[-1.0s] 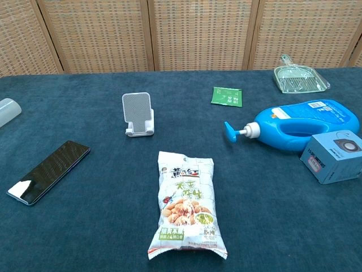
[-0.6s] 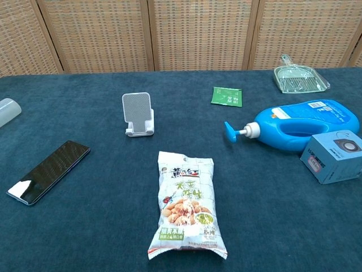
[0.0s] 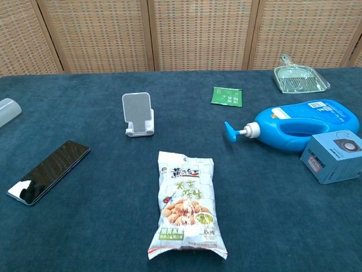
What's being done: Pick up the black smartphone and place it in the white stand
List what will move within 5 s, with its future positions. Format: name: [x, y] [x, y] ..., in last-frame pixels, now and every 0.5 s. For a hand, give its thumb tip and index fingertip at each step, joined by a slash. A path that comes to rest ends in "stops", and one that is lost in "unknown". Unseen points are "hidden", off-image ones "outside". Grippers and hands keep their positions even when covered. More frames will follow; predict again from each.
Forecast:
black smartphone: [49, 172] [49, 172] [50, 172] [55, 173] [58, 174] [58, 174] [58, 174] [58, 174] [58, 174] [58, 174] [59, 170]
five-fingered robot hand: outside [3, 158]/[16, 97] [10, 175]/[24, 118] [23, 185]/[41, 127] [47, 198]/[74, 132] [31, 176]/[79, 119] [23, 166]/[86, 140] [30, 168]/[94, 159] [33, 173]/[97, 166] [37, 177]/[99, 171] [42, 171]/[90, 167]

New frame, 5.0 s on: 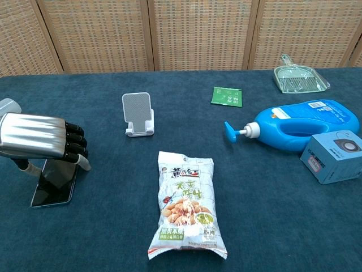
black smartphone: [58, 172] [69, 135] [102, 85] [119, 76] [126, 80] [131, 85] [132, 91] [131, 96] stops
five-fingered robot hand: [42, 173]/[89, 169] [51, 142]/[92, 134] [85, 88]/[124, 85] [103, 78]/[143, 78] [110, 84]/[151, 83] [115, 91]/[156, 88] [117, 98]/[157, 95] [116, 103]/[157, 101] [111, 105]/[172, 98] [106, 89]/[169, 60] outside

